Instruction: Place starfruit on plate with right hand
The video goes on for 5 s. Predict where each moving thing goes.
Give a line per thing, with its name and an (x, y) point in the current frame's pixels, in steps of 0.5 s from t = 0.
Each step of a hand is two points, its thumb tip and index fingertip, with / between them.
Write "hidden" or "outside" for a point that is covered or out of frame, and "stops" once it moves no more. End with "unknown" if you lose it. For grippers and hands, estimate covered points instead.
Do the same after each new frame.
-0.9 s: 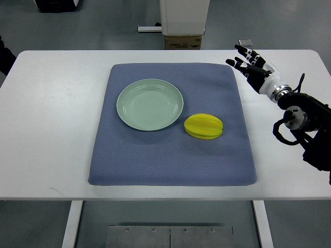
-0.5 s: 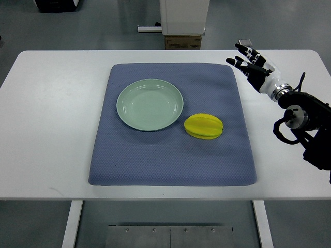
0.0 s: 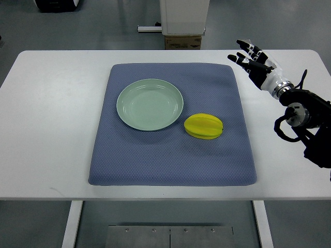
yellow starfruit: (204, 126) (204, 126) (204, 126) (204, 126) (204, 126) (204, 126) (204, 126) (204, 125) (205, 123) (207, 106) (188, 91)
right robot hand: (228, 57)/(237, 41) (230, 54)/(239, 38) (224, 62)/(233, 45) (218, 77)/(223, 55) (212, 99)/(210, 70) (205, 121)/(196, 85) (206, 135)/(195, 97) (208, 138)/(198, 104) (209, 133)/(202, 108) (211, 115)/(205, 94) (191, 99)/(185, 78)

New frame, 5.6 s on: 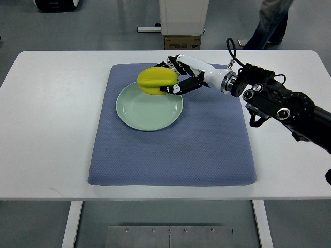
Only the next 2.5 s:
yellow starfruit: (157, 81) (152, 92) (158, 100) (155, 104) (161, 106) (164, 106)
right robot hand: (160, 89)/(155, 67) (155, 100)/(149, 80) (160, 107)/(152, 87) (156, 111)/(146, 89) (154, 103)/(147, 76) (183, 81)/(190, 57)

